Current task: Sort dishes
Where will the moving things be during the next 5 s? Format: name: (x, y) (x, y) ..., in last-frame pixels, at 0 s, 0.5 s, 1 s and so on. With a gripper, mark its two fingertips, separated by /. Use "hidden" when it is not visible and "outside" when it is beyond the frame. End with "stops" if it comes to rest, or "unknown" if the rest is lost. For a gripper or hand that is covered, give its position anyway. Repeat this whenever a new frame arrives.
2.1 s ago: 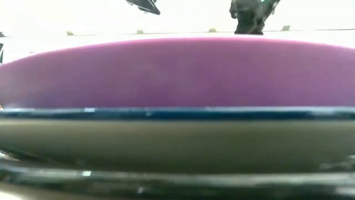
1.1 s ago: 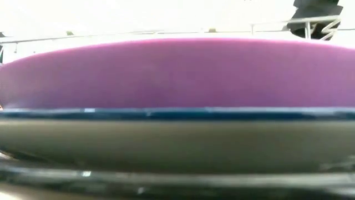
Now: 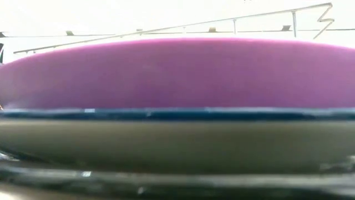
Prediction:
wire dish rack: (186, 70) (186, 71) (186, 83) (189, 84) (191, 84) (193, 84) (186, 84) (151, 80) (147, 78) stops
robot's left gripper: outside outside outside (100, 25)/(89, 27) (109, 55)/(101, 59) (99, 64)/(88, 62) (89, 64)/(77, 59) (79, 63)/(64, 57) (85, 68)/(74, 68) (98, 51)/(90, 52) (79, 8)/(64, 1)
robot's right gripper: outside (324, 23)/(324, 23) (316, 41)/(316, 41) (320, 44)/(320, 44) (319, 45)/(319, 45) (317, 45)/(317, 45) (316, 46)/(316, 46) (298, 45)/(298, 45) (296, 46)/(296, 46) (303, 32)/(303, 32) (256, 19)/(256, 19)

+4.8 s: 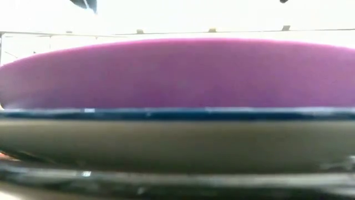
robot's left gripper: (98, 13)/(87, 9) (53, 34)/(37, 30) (48, 60)/(34, 61) (64, 37)/(54, 38) outside outside (3, 35)/(3, 35) (16, 38)/(16, 38) (3, 32)/(3, 32) (7, 33)/(7, 33) (11, 26)/(11, 26)
robot's right gripper: (281, 4)/(281, 4) (245, 48)/(245, 48) (261, 66)/(261, 66) (256, 54)/(256, 54) (253, 11)/(253, 11) (258, 25)/(258, 25) (267, 44)/(267, 44) (265, 50)/(265, 50) (271, 47)/(271, 47) (275, 46)/(275, 46) (292, 42)/(292, 42)

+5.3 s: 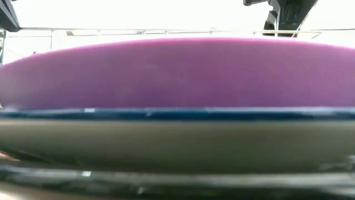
pink plate: (186, 86) (186, 86) (186, 86) (186, 86) (186, 86) (186, 86) (186, 86) (186, 86) (197, 82) (216, 81) (222, 89)
robot's left gripper: (23, 27)/(23, 27) (25, 29)/(25, 29) (28, 28)/(28, 28) (30, 28)/(30, 28) (19, 15)/(19, 15) outside outside outside (78, 76)/(78, 76) (108, 144)/(108, 144) (160, 135)/(160, 135)
robot's right gripper: (284, 47)/(284, 47) (291, 49)/(291, 49) (300, 50)/(300, 50) (289, 55)/(289, 55) (268, 36)/(268, 36) (272, 15)/(272, 15) outside outside (351, 35)/(353, 50) (312, 62)/(324, 83) (314, 52)/(325, 69)

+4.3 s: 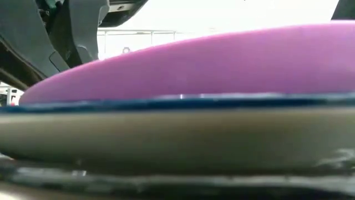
pink plate: (214, 78) (220, 86) (225, 94) (230, 81) (242, 26) (220, 57) (198, 90) (188, 89) (190, 49) (202, 59) (226, 71)
pale blue plate: hidden hidden hidden (244, 82) hidden (216, 66) (212, 74) (209, 64) hidden hidden hidden
robot's left gripper: (98, 142)/(98, 142) (137, 139)/(137, 139) (175, 133)/(175, 133) (188, 78)/(188, 78) outside (127, 5)/(127, 5) (107, 72)/(107, 72) (121, 5)/(121, 5) outside (115, 44)/(115, 44) (112, 119)/(112, 119)
robot's right gripper: (328, 60)/(337, 80) (313, 61)/(326, 79) (310, 67)/(317, 75) (306, 72)/(306, 72) (289, 41)/(289, 41) (276, 57)/(276, 57) (251, 65)/(251, 66) (241, 55)/(241, 55) (253, 57)/(253, 58) (246, 57)/(254, 64) (256, 58)/(266, 69)

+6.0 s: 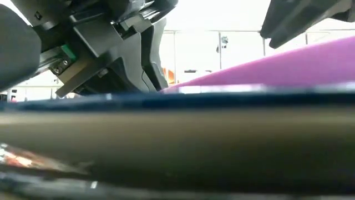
pink plate: (277, 89) (279, 88) (280, 86) (280, 86) (255, 81) (231, 76) (211, 72) stops
pale blue plate: hidden hidden (311, 72) (311, 72) (283, 51) (255, 31) (233, 14) (242, 14) (235, 18) (220, 22) hidden
robot's left gripper: (167, 134)/(167, 134) (170, 147)/(170, 147) (172, 148)/(172, 148) (173, 144)/(173, 144) (174, 106)/(174, 106) (181, 48)/(181, 48) (155, 37)/(155, 37) (161, 1)/(161, 1) (121, 8)/(121, 8) outside outside
robot's right gripper: (263, 37)/(270, 46) (291, 49)/(303, 57) (282, 66)/(293, 72) (286, 77)/(288, 78) (278, 64)/(279, 64) (272, 40)/(272, 40) (291, 21)/(291, 21) (317, 0)/(317, 0) outside outside outside

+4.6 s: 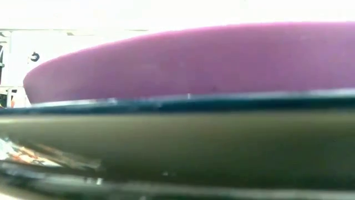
robot's right gripper: outside outside outside (201, 26)/(201, 26) (193, 44)/(193, 44) (190, 47)/(190, 47) (189, 53)/(189, 53) (188, 55)/(188, 55) (186, 57)/(188, 54) (184, 59)/(187, 52) (179, 59)/(182, 52)

